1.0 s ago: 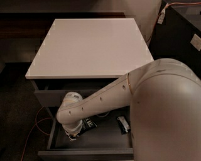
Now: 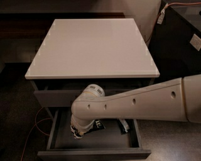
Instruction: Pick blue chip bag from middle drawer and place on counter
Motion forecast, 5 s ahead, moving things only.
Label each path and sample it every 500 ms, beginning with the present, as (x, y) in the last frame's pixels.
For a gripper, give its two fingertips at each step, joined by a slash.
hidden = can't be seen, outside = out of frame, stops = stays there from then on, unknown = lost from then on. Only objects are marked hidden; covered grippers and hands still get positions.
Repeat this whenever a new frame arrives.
blue chip bag: (86, 126) (93, 122) (97, 115) (99, 109) (97, 108) (92, 105) (85, 99) (82, 92) (85, 76) (88, 61) (94, 55)
robot gripper: (76, 132)/(79, 135) (83, 125)/(86, 128) (86, 115)/(89, 117) (87, 106)/(90, 109) (85, 105)/(88, 108) (80, 102)/(83, 105) (72, 96)/(76, 100) (68, 86)/(71, 90) (70, 70)/(74, 73) (74, 57)/(78, 60) (81, 51)/(84, 54)

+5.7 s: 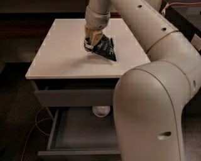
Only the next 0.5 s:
blue chip bag: (101, 48) (96, 52)
robot gripper: (89, 43)/(93, 46) (84, 39)/(93, 50)

